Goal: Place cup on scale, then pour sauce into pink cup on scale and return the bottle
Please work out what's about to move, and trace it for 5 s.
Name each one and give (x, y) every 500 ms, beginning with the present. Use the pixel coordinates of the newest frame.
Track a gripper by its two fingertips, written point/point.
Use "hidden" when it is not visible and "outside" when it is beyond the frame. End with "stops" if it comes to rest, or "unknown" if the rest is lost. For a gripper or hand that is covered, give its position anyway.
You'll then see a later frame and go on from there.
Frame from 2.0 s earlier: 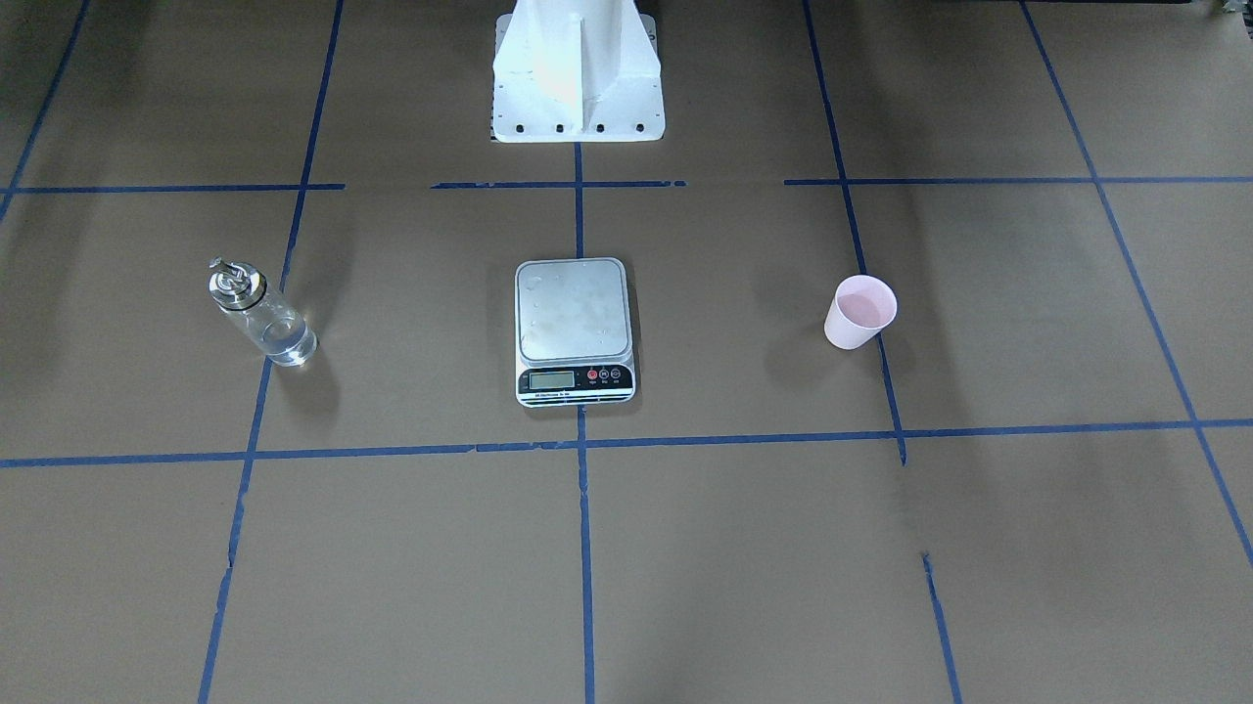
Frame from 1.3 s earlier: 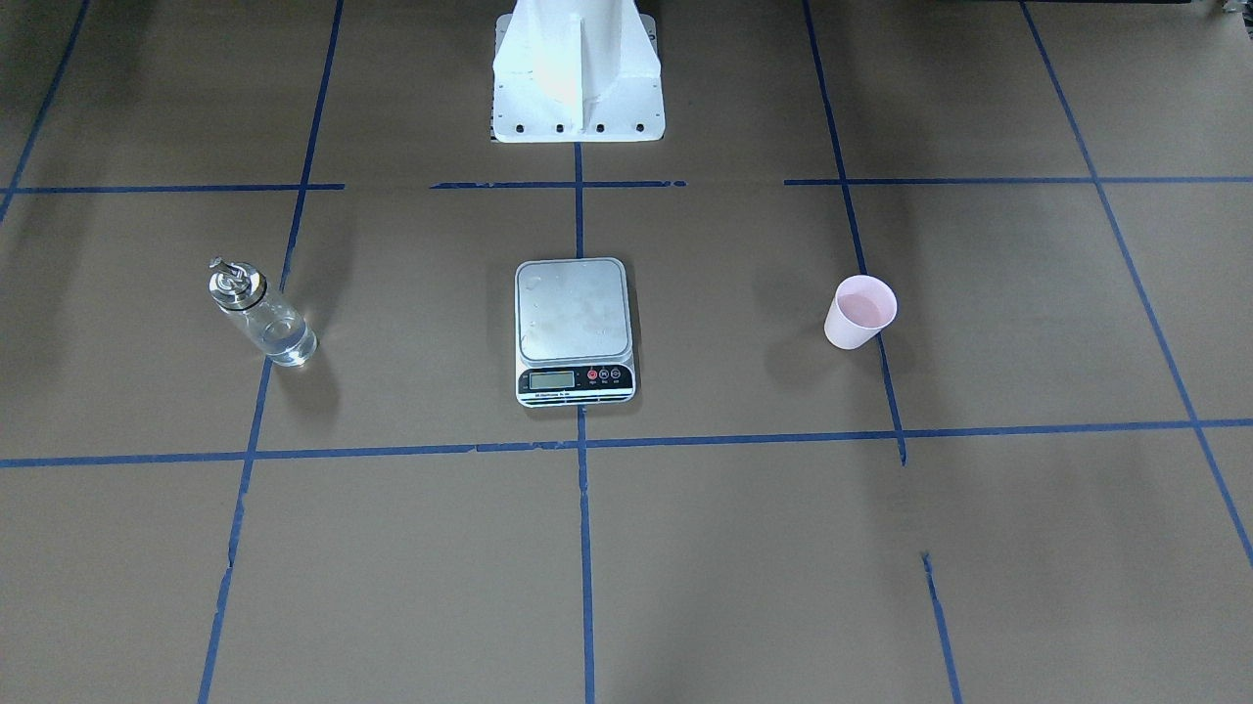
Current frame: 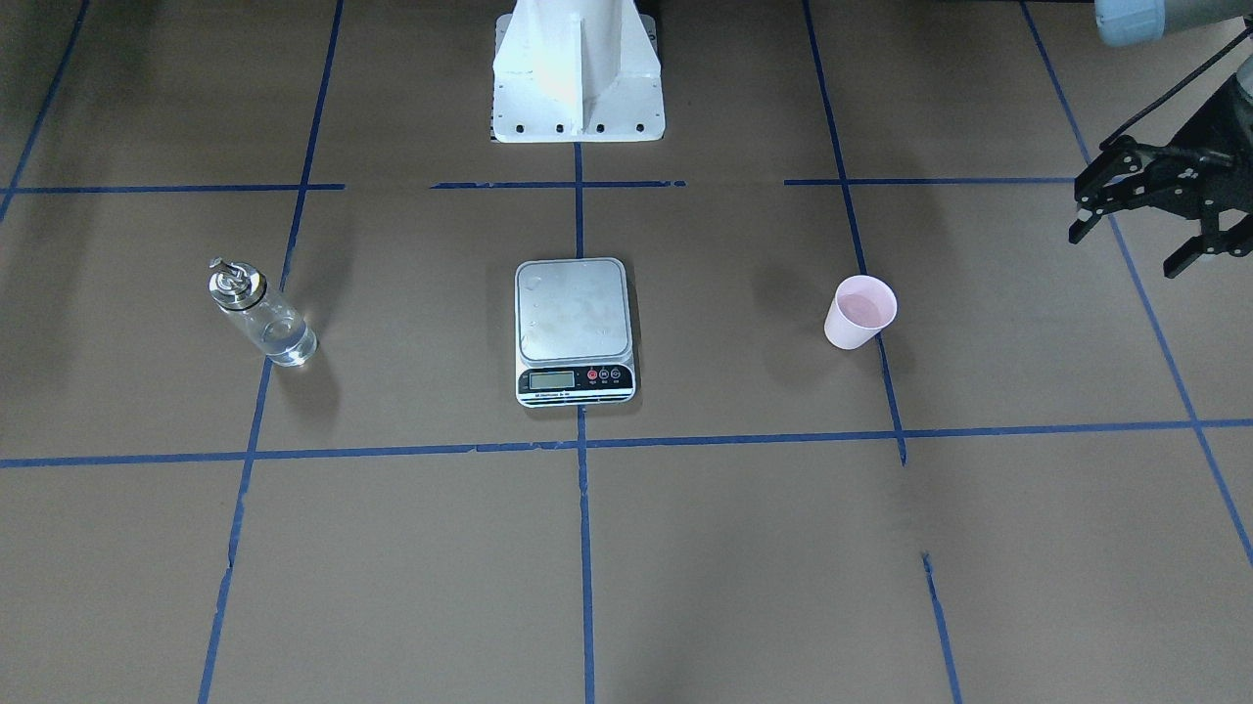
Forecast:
pink plastic cup: (859, 313) (859, 313) (859, 313) (859, 313) (859, 313) (859, 313) (859, 313) (858, 312) (816, 300) (724, 277) (633, 253)
robot's left gripper: (1163, 271)/(1073, 240) (1048, 268)/(970, 250) (972, 273)/(900, 273) (961, 300)/(893, 299) (943, 300)/(876, 297) (924, 310)/(861, 307) (906, 312)/(869, 310) (891, 312)/(882, 312) (871, 292)/(869, 292) (796, 253)/(793, 253) (671, 243)/(669, 244)

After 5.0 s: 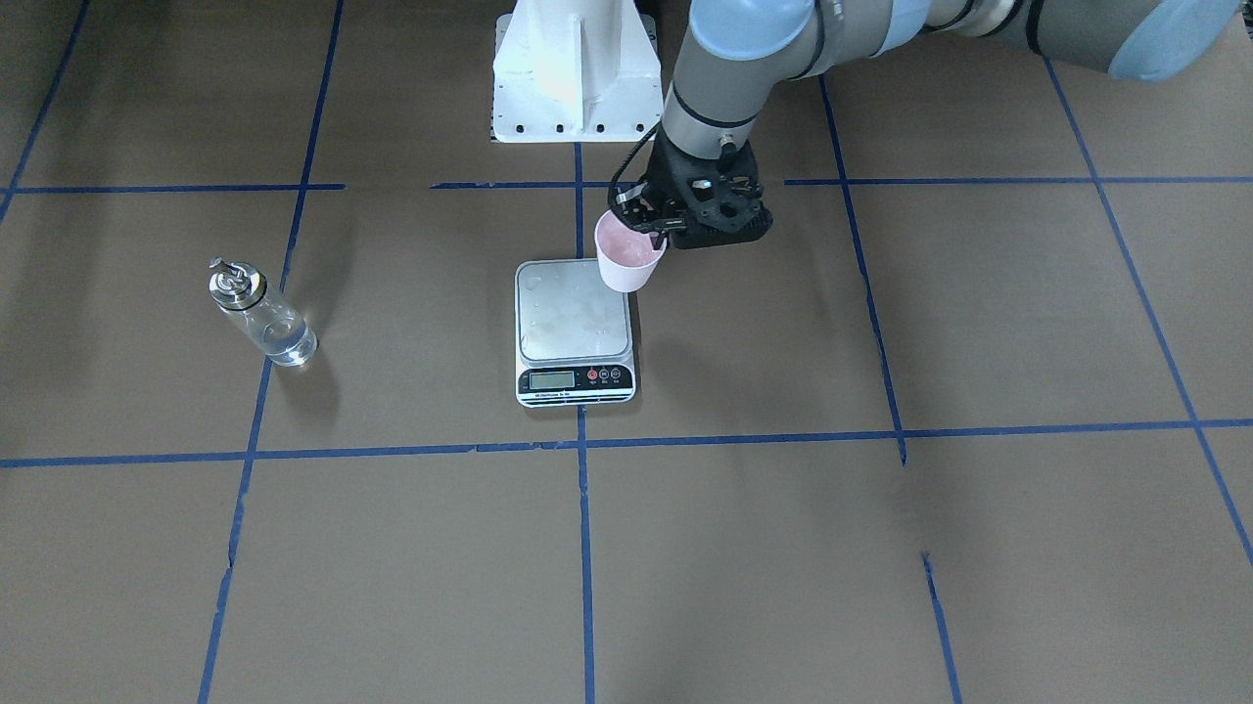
pink plastic cup: (629, 252) (586, 273) (570, 283) stops
robot's left gripper: (664, 244)/(662, 244) (610, 263)/(608, 264) (604, 274)/(601, 274) (611, 274)/(593, 276) (637, 263)/(569, 269) (673, 238)/(597, 239) (752, 238)/(672, 234) (845, 249)/(760, 241) (930, 269)/(841, 258) (1017, 275)/(926, 258) (1101, 279)/(1007, 256)
robot's right gripper: outside outside outside outside outside outside (129, 71)/(38, 80) (253, 147)/(171, 151) (271, 190)/(194, 199) (276, 208)/(201, 219) (275, 230)/(198, 239)

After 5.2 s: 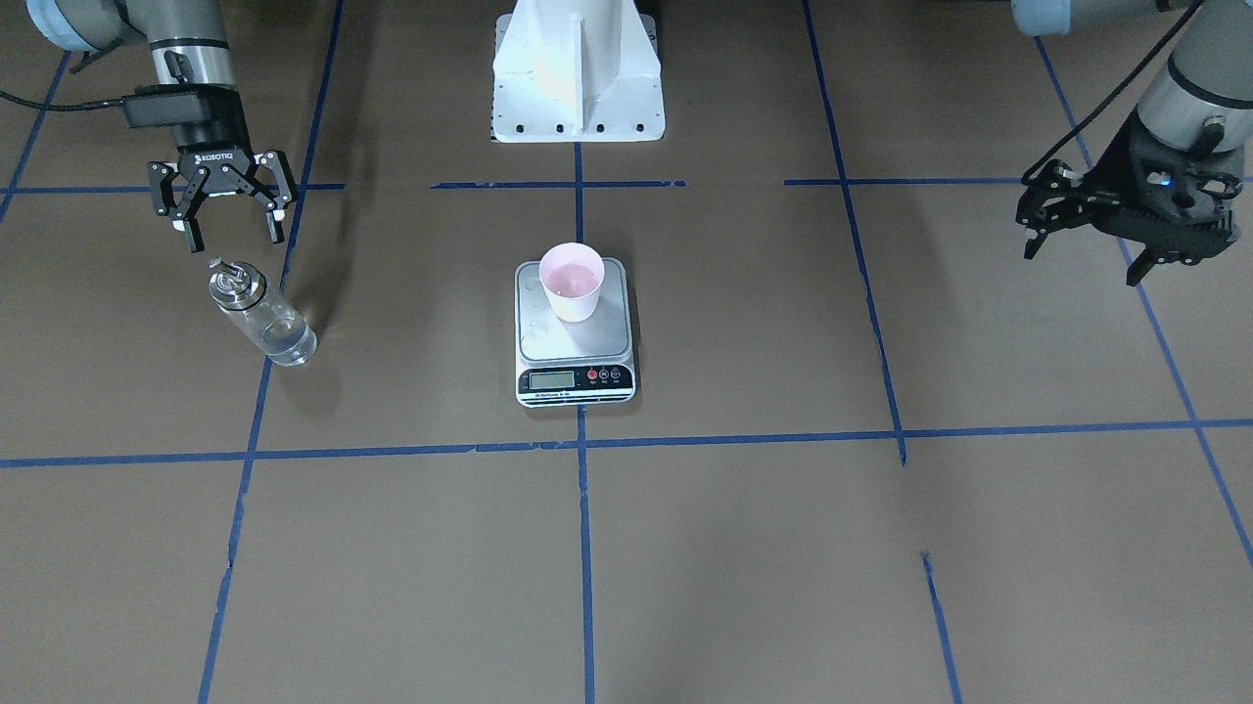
clear glass bottle with metal spout: (264, 315) (264, 315) (264, 315) (265, 315) (269, 316) (274, 316) (278, 315) (282, 309) (290, 302) (312, 286) (333, 269)
robot's left gripper: (1120, 279)/(1026, 255) (1173, 278)/(1077, 251) (1186, 279)/(1090, 253) (1195, 277)/(1097, 252) (1197, 278)/(1098, 252) (1200, 277)/(1101, 252) (1201, 277)/(1101, 253) (1206, 277)/(1105, 253) (1222, 277)/(1119, 253) outside/(1230, 244) outside
robot's right gripper: (278, 242)/(202, 251) (292, 259)/(218, 270) (303, 271)/(229, 283) (306, 294)/(229, 304) (311, 316)/(233, 325) (319, 328)/(245, 337) (312, 339)/(256, 346) (299, 336)/(237, 344) (336, 327)/(268, 333) (361, 313)/(294, 312) (369, 296)/(310, 290)

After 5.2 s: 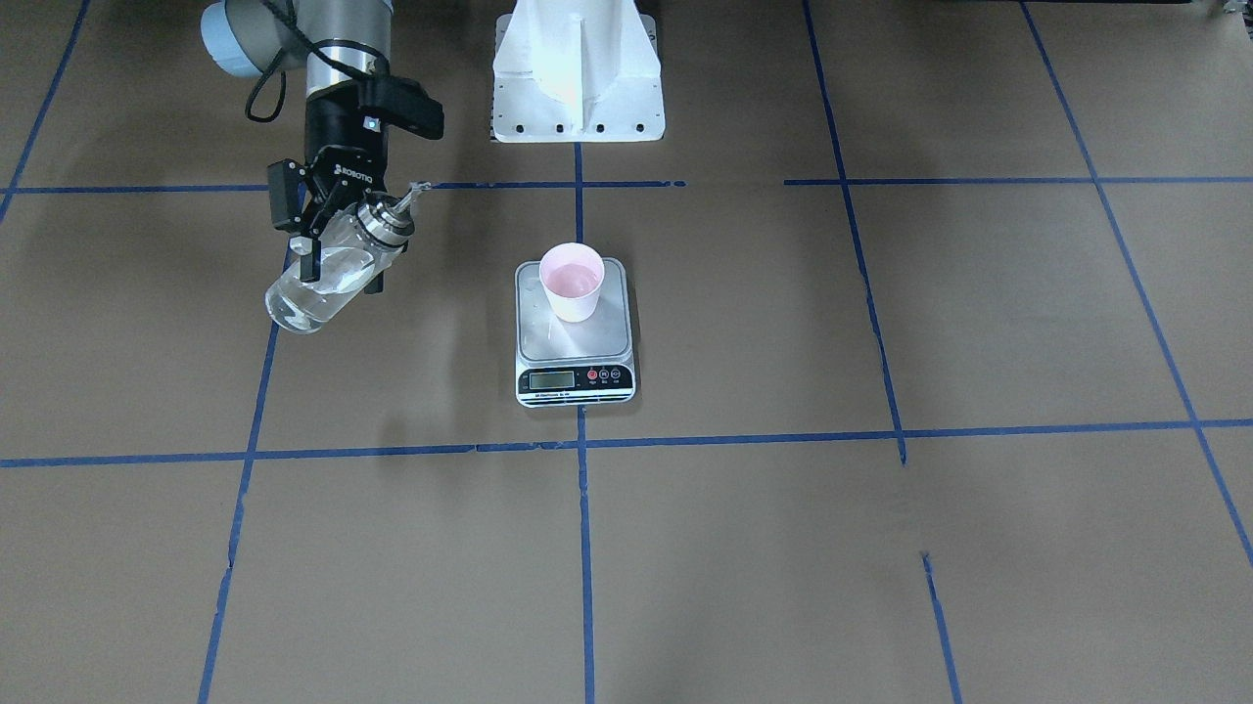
clear glass bottle with metal spout: (341, 264) (378, 258) (404, 256) (407, 262) (411, 269) (412, 270) (414, 270) stops
robot's right gripper: (376, 287)/(320, 276) (413, 265)/(368, 248) (437, 281)/(403, 260) (437, 285)/(412, 261) (428, 293)/(411, 266) (419, 302)/(408, 272) (424, 297)/(419, 265) (420, 299)/(423, 265) (421, 294)/(430, 257) (427, 289)/(434, 251) (432, 292)/(431, 255)

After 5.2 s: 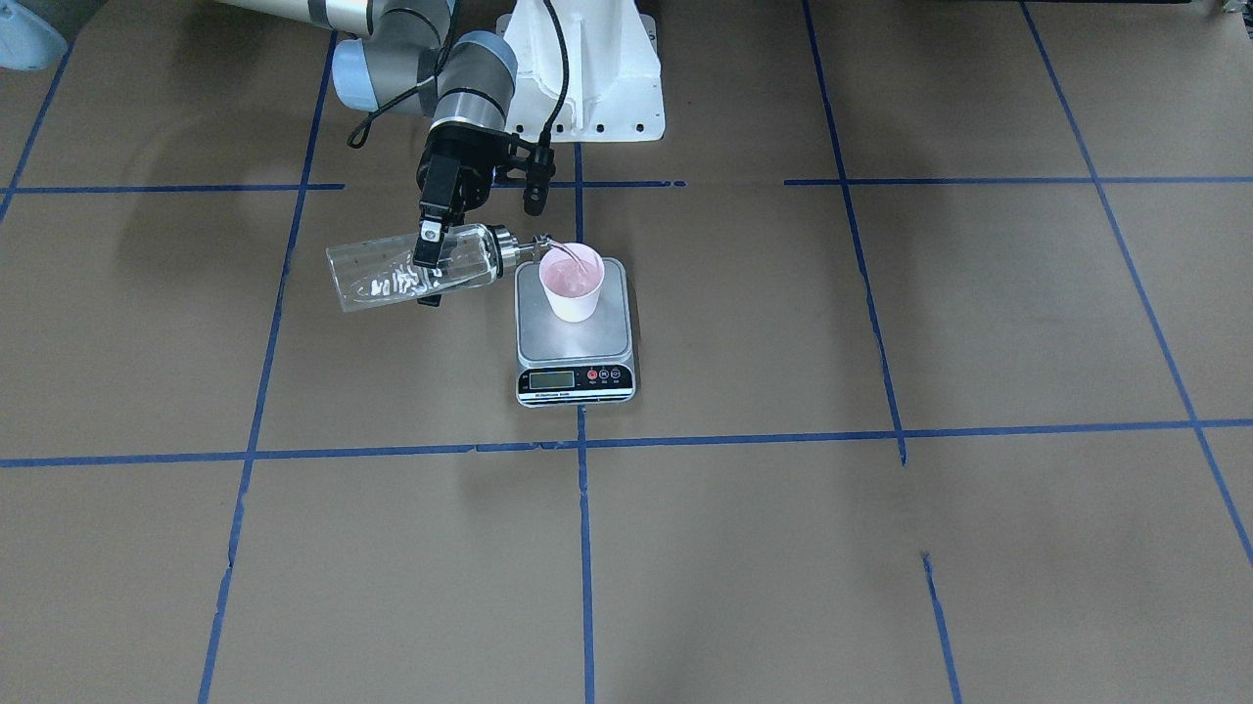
clear glass bottle with metal spout: (423, 266) (425, 278) (421, 278) (417, 277) (408, 277) (350, 293) (294, 309) (257, 324) (219, 339) (225, 337) (236, 333)
robot's right gripper: (434, 297)/(430, 260) (440, 310)/(426, 278) (448, 309)/(422, 280) (450, 296)/(406, 274) (447, 297)/(387, 288) (363, 326)/(296, 327) (317, 338)/(256, 340) (268, 353)/(211, 350) (246, 370)/(189, 364) (261, 364)/(205, 359) (269, 361)/(213, 356)

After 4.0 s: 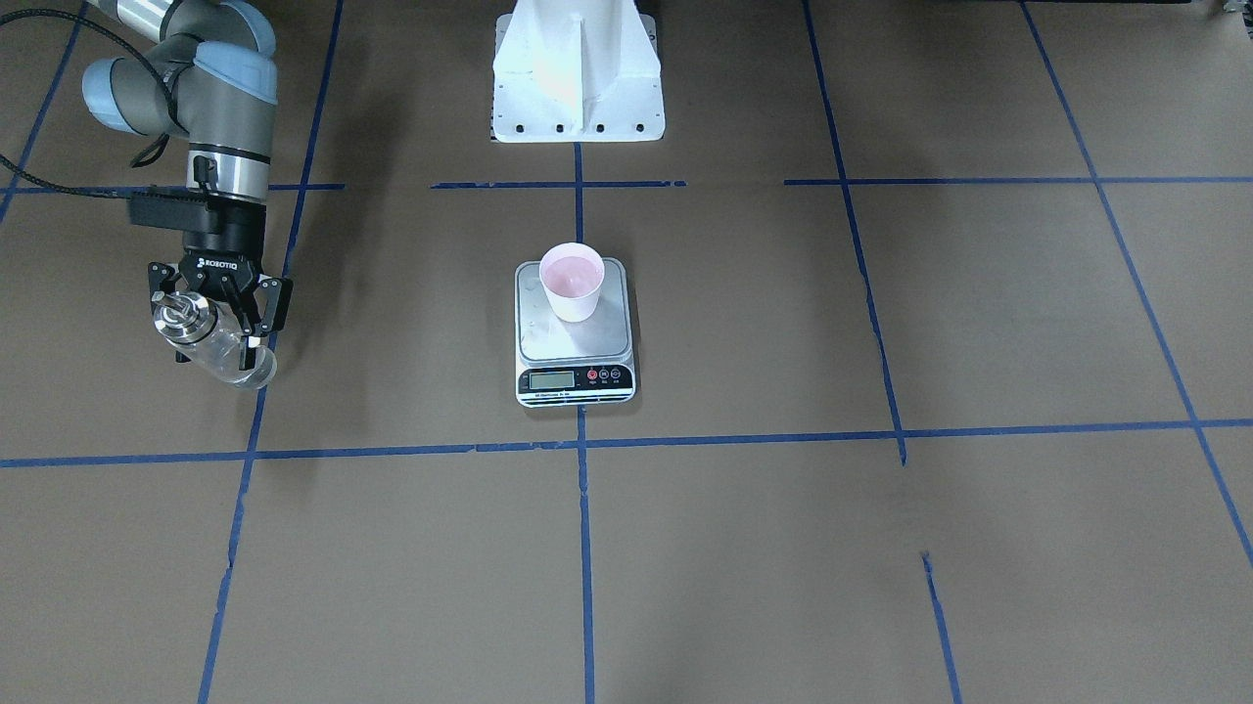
clear glass bottle with metal spout: (215, 340) (226, 336) (237, 332) (237, 332) (241, 334) (248, 336) stops
robot's right gripper: (247, 370)/(190, 364) (262, 364)/(206, 359) (269, 361)/(214, 356) (267, 361)/(212, 356) (266, 363)/(211, 358) (277, 357)/(202, 350) (286, 348)/(208, 343) (308, 323)/(234, 321) (296, 272)/(222, 269) (283, 203)/(205, 191) (270, 162)/(177, 145)

